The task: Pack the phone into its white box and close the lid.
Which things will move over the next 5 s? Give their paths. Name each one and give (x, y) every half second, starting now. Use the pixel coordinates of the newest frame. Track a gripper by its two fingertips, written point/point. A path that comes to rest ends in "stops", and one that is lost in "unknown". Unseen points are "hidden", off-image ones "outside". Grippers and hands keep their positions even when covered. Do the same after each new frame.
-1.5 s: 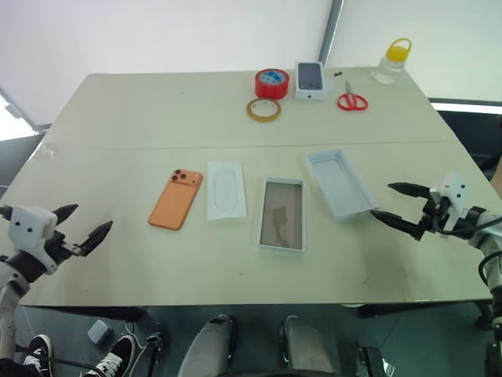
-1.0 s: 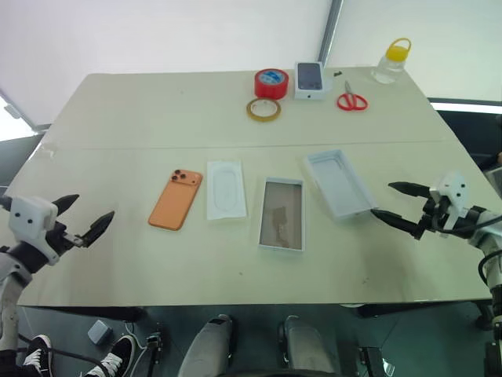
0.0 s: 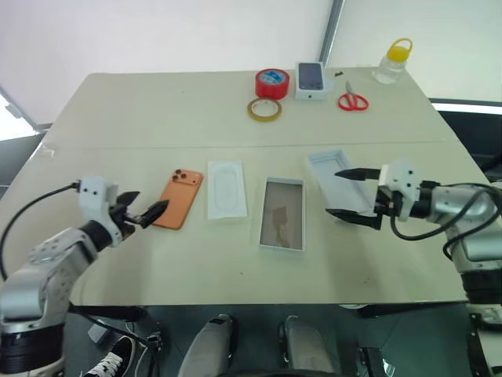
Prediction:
white insert tray: (227, 189) (227, 189) (227, 189) (229, 190) (231, 192) (232, 188) (227, 166) (234, 167) (244, 177) (248, 182) (252, 187)
white box base with brown interior: (282, 214) (282, 214) (282, 214) (282, 214) (282, 214) (282, 214) (277, 203) (261, 193) (254, 190) stops
left gripper: (140, 192)/(169, 200) (181, 187)/(194, 195) (221, 182)/(218, 190) (221, 191)/(219, 194) (219, 194)/(217, 195) (219, 188)/(218, 191) (212, 167)/(211, 169) (220, 169)/(218, 171) (226, 174)/(228, 176) (222, 170)/(233, 171) (217, 166)/(237, 166)
right gripper: (334, 174)/(325, 210) (326, 174)/(317, 209) (317, 173)/(309, 209) (312, 178)/(303, 214) (289, 210)/(285, 248) (277, 238)/(277, 258) (272, 232)/(271, 239) (265, 210)/(260, 236) (267, 195)/(261, 228) (274, 186)/(269, 209) (280, 178)/(278, 191)

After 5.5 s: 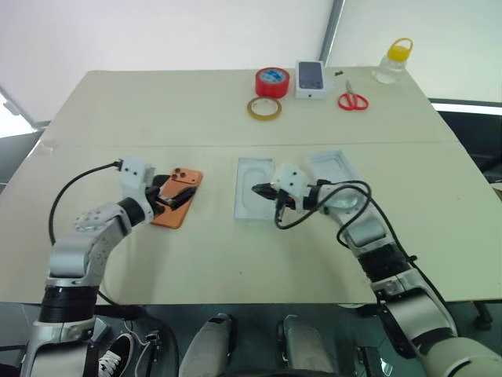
orange phone: (176, 200) (172, 200) (168, 200) (167, 200) (172, 200) (177, 198) (177, 196) (177, 194) (175, 194) (180, 190) (182, 184)
white box lid with phone picture: (342, 184) (338, 183) (333, 181) stops
left gripper: (171, 175)/(197, 188) (145, 177)/(171, 176) (149, 180)/(152, 182) (165, 193)/(164, 196) (171, 196)/(164, 201) (179, 197)/(170, 204) (178, 202)/(173, 206) (179, 203)/(175, 206) (179, 203)/(176, 207) (187, 196)/(185, 199) (190, 188)/(188, 191)
right gripper: (252, 187)/(252, 189) (247, 192)/(247, 194) (223, 172)/(223, 174) (185, 195)/(185, 198) (181, 201)/(181, 204) (185, 202)/(185, 205) (186, 203)/(186, 206) (187, 204)/(187, 207) (186, 204)/(186, 207) (200, 178)/(199, 190) (239, 199)/(238, 227)

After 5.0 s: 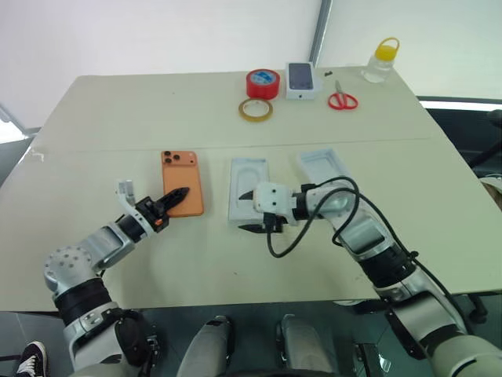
orange phone: (182, 184) (189, 185) (188, 183) (198, 178) (215, 181) (232, 186) (243, 192) (243, 200) (243, 200) (252, 201) (296, 206)
white insert tray: (249, 189) (246, 188) (244, 192) (240, 199) (240, 200) (242, 200) (242, 200) (242, 200) (242, 200) (252, 202) (296, 206)
white box base with brown interior: (249, 191) (246, 190) (244, 194) (240, 200) (240, 202) (242, 202) (242, 202) (242, 202) (242, 202) (252, 203) (297, 207)
white box lid with phone picture: (334, 183) (334, 183) (334, 183) (334, 183) (336, 184) (340, 185) (340, 185) (340, 185) (343, 185) (344, 186) (354, 188)
left gripper: (190, 188)/(187, 191) (196, 191)/(194, 194) (196, 189)/(194, 192) (206, 183)/(203, 187) (222, 187)/(219, 190) (238, 192)/(236, 196) (247, 185)/(234, 203) (236, 192)/(232, 196) (189, 178)/(187, 181) (235, 193)/(233, 196) (275, 200)/(274, 203)
right gripper: (238, 198)/(238, 227) (246, 214)/(246, 221) (244, 220)/(243, 224) (237, 227)/(236, 235) (254, 207)/(250, 229) (282, 181)/(274, 207) (282, 177)/(273, 203) (280, 174)/(271, 201) (272, 182)/(271, 185) (274, 196)/(274, 199) (316, 196)/(316, 198)

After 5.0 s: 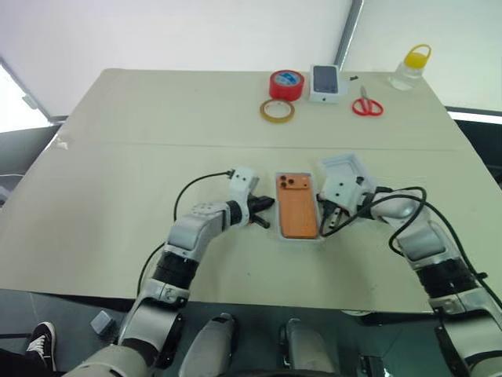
orange phone: (296, 206) (310, 210) (312, 210) (309, 210) (306, 209) stops
white insert tray: (296, 206) (310, 210) (312, 210) (309, 210) (306, 209) stops
white box base with brown interior: (297, 207) (311, 211) (313, 212) (310, 211) (307, 211) stops
white box lid with phone picture: (354, 188) (355, 188) (355, 187) (355, 184) (357, 179) (363, 172) (369, 170) stops
left gripper: (275, 200)/(274, 203) (287, 203)/(285, 205) (289, 203)/(287, 205) (277, 200)/(276, 201) (270, 193)/(269, 195) (263, 185)/(266, 188) (225, 166)/(242, 180) (216, 166)/(234, 192) (218, 174)/(232, 205) (222, 178)/(238, 207) (224, 177)/(240, 205)
right gripper: (316, 196)/(316, 198) (330, 200)/(330, 203) (332, 201)/(332, 203) (330, 200)/(330, 202) (325, 187)/(325, 189) (323, 173)/(321, 176) (339, 153)/(325, 162) (351, 152)/(332, 173) (353, 155)/(339, 186) (353, 155)/(340, 187) (354, 167)/(347, 178)

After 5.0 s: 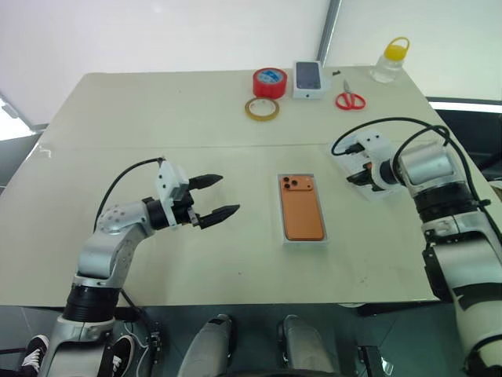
white box lid with phone picture: (366, 167) (347, 142) (287, 127) (266, 167) (267, 177) (268, 188) (273, 196) (276, 197) (280, 198) (284, 199) (295, 200)
left gripper: (224, 177)/(240, 205) (221, 173)/(238, 200) (214, 163)/(233, 187) (212, 159)/(232, 181) (229, 169)/(242, 183) (246, 178)/(251, 185) (260, 182)/(261, 184) (257, 174)/(258, 177) (255, 167)/(256, 170) (256, 185)/(256, 187) (272, 193)/(272, 195)
right gripper: (354, 167)/(347, 178) (334, 147)/(331, 152) (282, 137)/(279, 136) (263, 178)/(260, 176) (263, 186)/(260, 183) (264, 193)/(261, 190) (271, 194)/(267, 190) (295, 189)/(293, 188) (320, 184)/(318, 185) (314, 190)/(312, 192) (320, 193)/(320, 196)

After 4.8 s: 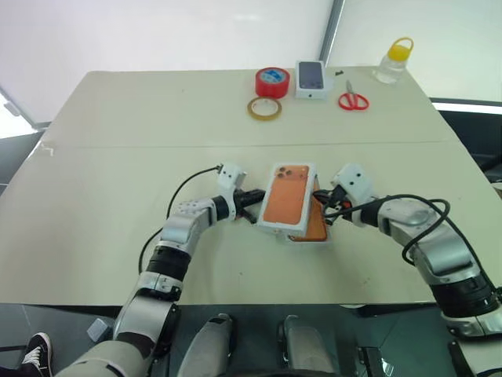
white box base with brown interior: (303, 210) (307, 210) (309, 212) (309, 212) (309, 212) (309, 212) (309, 212) (309, 212) (308, 217) stops
white box lid with phone picture: (287, 199) (307, 202) (309, 208) (309, 208) (309, 211) (309, 210) (309, 210) (309, 209) (308, 214) stops
left gripper: (265, 192)/(265, 194) (282, 196)/(282, 197) (282, 206)/(282, 207) (277, 156)/(277, 158) (302, 181)/(302, 183) (294, 182)/(294, 183) (287, 182)/(286, 184) (282, 181)/(281, 183) (282, 185)/(281, 186) (278, 185)/(278, 186) (292, 173)/(291, 174)
right gripper: (314, 192)/(313, 195) (330, 195)/(329, 197) (330, 203)/(330, 206) (337, 170)/(336, 173) (307, 218)/(307, 221) (314, 205)/(313, 208) (320, 193)/(320, 195) (325, 181)/(325, 183) (325, 187)/(325, 189) (329, 193)/(329, 196) (311, 209)/(311, 210)

